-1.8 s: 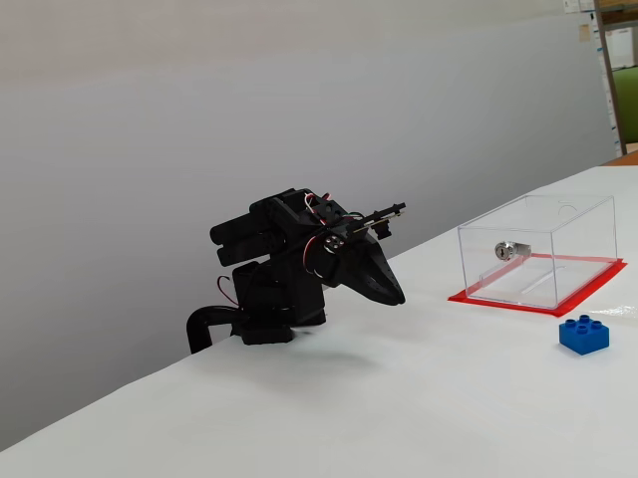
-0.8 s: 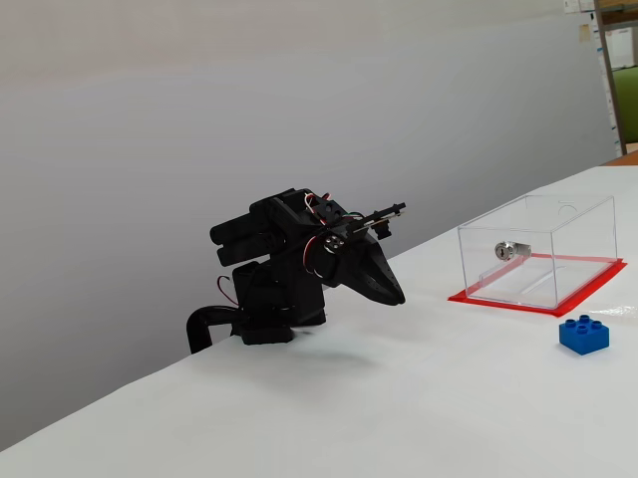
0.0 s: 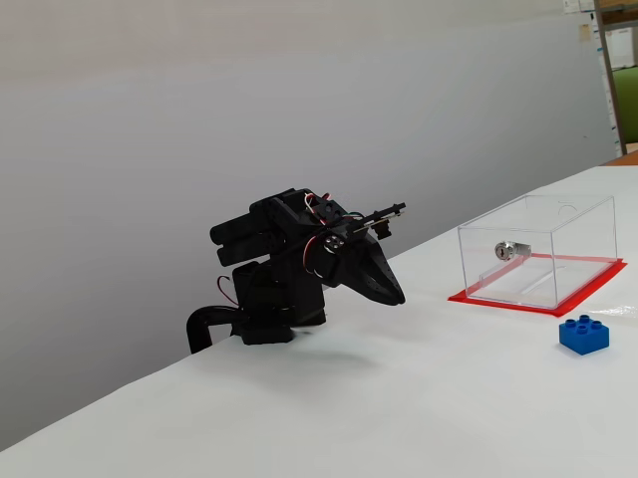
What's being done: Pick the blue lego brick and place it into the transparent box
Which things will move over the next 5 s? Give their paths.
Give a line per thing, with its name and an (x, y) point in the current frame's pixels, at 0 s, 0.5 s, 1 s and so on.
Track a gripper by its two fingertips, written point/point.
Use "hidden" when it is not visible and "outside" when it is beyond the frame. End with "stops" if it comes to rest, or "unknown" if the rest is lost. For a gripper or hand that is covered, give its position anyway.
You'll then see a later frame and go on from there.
black robot gripper: (397, 304)/(403, 301) (397, 304)/(403, 301) (397, 304)/(403, 301) (397, 304)/(403, 301) (397, 304)/(403, 301) (397, 304)/(403, 301) (397, 304)/(403, 301) (409, 296)/(415, 294) (406, 311)/(412, 308) (408, 277)/(414, 274) (412, 253)/(418, 250)

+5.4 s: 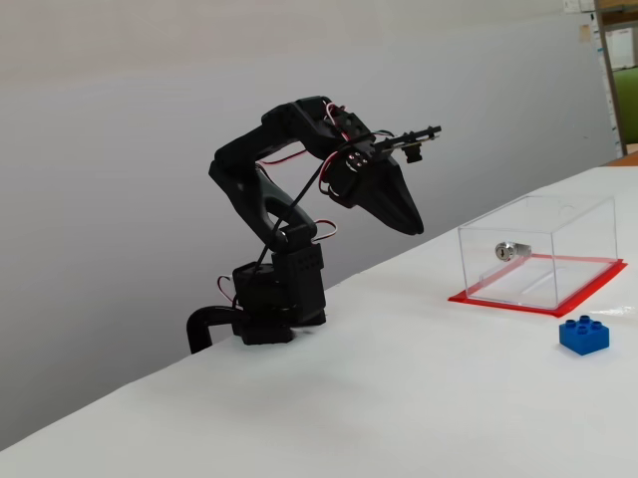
black robot gripper: (415, 234)/(422, 231) (431, 260)/(451, 248) (473, 282)/(490, 269) (507, 296)/(521, 283) (510, 305)/(531, 284) (509, 306)/(550, 269) (530, 317)/(572, 279) (550, 323)/(592, 285) (548, 335)/(592, 299) (551, 348)/(597, 314) (556, 350)/(603, 316)

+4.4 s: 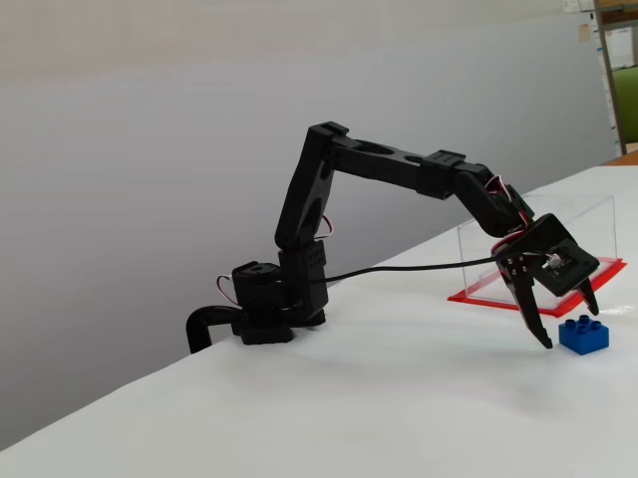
black robot gripper: (550, 348)/(596, 314) (555, 350)/(602, 316) (560, 352)/(608, 318) (567, 338)/(611, 302) (571, 316)/(607, 279) (564, 302)/(591, 272) (581, 290)/(585, 278) (595, 281)/(583, 282) (595, 296)/(580, 295) (590, 310)/(575, 306) (589, 323)/(578, 315)

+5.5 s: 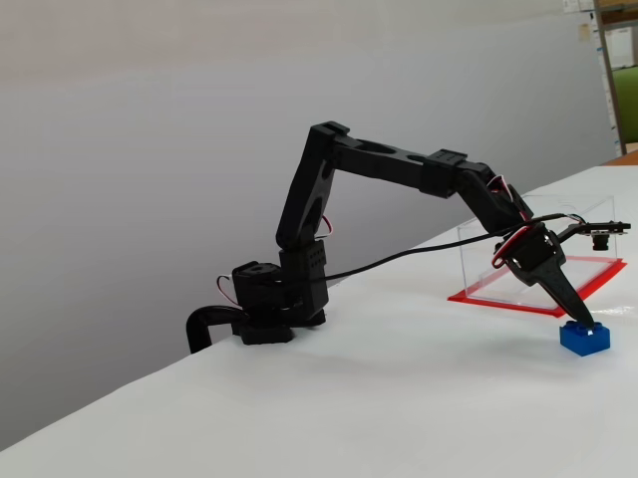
blue lego brick: (585, 337) (588, 340) (589, 340) (593, 325) (598, 306) (598, 277) (561, 188) (525, 109) (516, 109) (528, 141) (534, 167)
black robot gripper: (592, 327)/(581, 320) (596, 333)/(586, 325) (596, 347)/(587, 333) (598, 338)/(589, 323) (599, 320)/(592, 307) (596, 293)/(589, 282) (562, 201)/(552, 200) (527, 119)/(516, 127) (522, 117)/(506, 126) (536, 149)/(516, 155) (543, 176)/(524, 178)

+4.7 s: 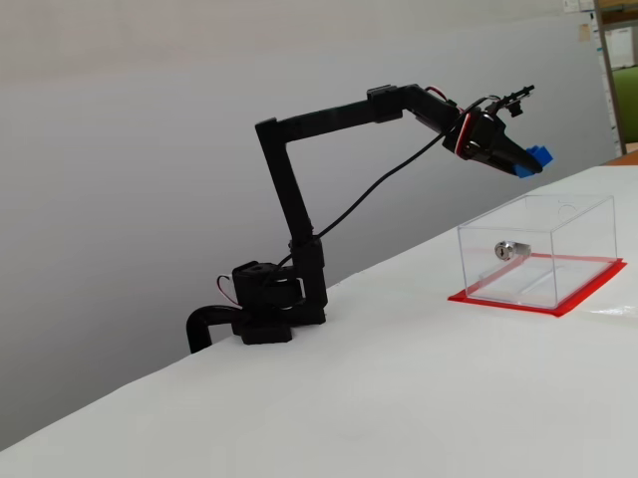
blue lego brick: (532, 162) (536, 170) (563, 270) stops
black robot gripper: (541, 170)/(520, 173) (544, 181)/(526, 182) (550, 179)/(527, 182) (550, 179)/(527, 182) (520, 133)/(510, 135) (474, 111)/(467, 113) (417, 136)/(425, 135) (403, 225)/(416, 219) (398, 255)/(411, 248) (393, 285)/(407, 277) (389, 309)/(404, 300)

